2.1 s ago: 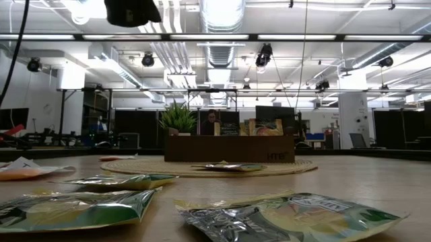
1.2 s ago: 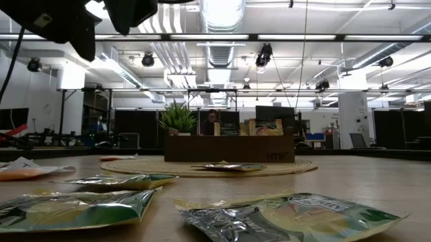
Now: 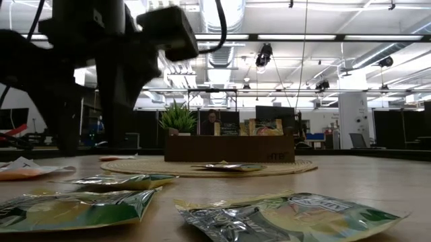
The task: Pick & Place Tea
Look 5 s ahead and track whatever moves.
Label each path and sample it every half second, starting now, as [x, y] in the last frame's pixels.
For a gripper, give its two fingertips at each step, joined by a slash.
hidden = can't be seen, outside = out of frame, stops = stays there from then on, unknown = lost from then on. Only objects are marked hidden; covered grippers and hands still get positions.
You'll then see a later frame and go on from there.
green and yellow tea packet: [119, 182] [118, 182] [119, 182] [109, 182] [112, 181] [152, 181] stops
robot's left gripper: [71, 150]/[110, 144] [64, 169]/[104, 165] [60, 190]/[99, 187] [66, 198]/[80, 197] [81, 183]/[81, 183] [136, 115]/[136, 115] [127, 93]/[120, 82] [126, 109]/[73, 93] [149, 118]/[102, 112] [152, 140]/[101, 138] [147, 176]/[90, 183]

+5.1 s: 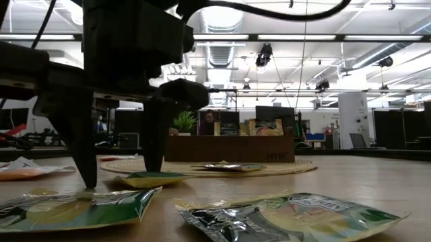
green and yellow tea packet: [148, 180] [137, 174] [168, 136] [184, 84] [200, 31] [209, 0] hidden hidden hidden hidden hidden
robot's left gripper: [146, 184]/[89, 192] [123, 192]/[120, 192] [155, 136]/[155, 136] [201, 52]/[201, 52] [210, 13]/[210, 13] outside outside outside outside outside outside

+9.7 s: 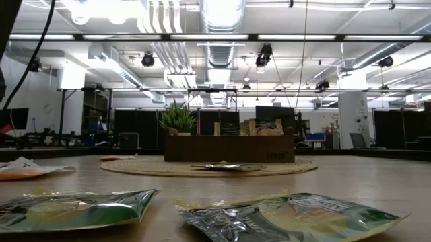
green and yellow tea packet: hidden hidden [230, 65] [224, 99] [225, 116] [225, 127] stops
robot's left gripper: outside [227, 21]/[227, 21] [222, 66]/[222, 66] [216, 101]/[216, 101] [217, 120]/[217, 120] [221, 125]/[221, 124] [221, 122]/[220, 119] [215, 121]/[214, 120] [210, 118]/[210, 118] [211, 118]/[211, 118] [215, 116]/[215, 116]

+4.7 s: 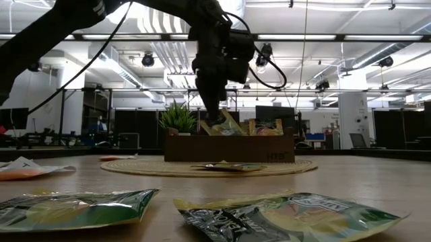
robot's left gripper: [212, 118]/[212, 118] [217, 113]/[217, 112] [205, 114]/[204, 113] [193, 120]/[192, 119] [193, 109]/[193, 108] [204, 101]/[204, 100] [192, 118]/[193, 115] [192, 119]/[193, 112] [198, 120]/[200, 112] [200, 125]/[202, 116] [203, 125]/[205, 116]

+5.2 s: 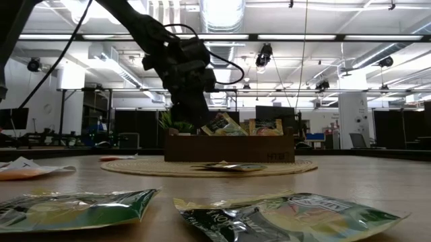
green and yellow tea packet: [225, 131] [225, 131] [227, 122] [229, 115] [227, 116] [224, 121] [222, 127] [224, 136] [229, 137] stops
robot's left gripper: [205, 127]/[208, 118] [206, 126]/[207, 122] [207, 121]/[207, 121] [208, 108]/[208, 108] [208, 106]/[208, 106] [210, 111]/[210, 111] [205, 115]/[205, 115] [204, 118]/[204, 115] [207, 114]/[208, 110] [218, 107]/[218, 102] [223, 109]/[224, 105]

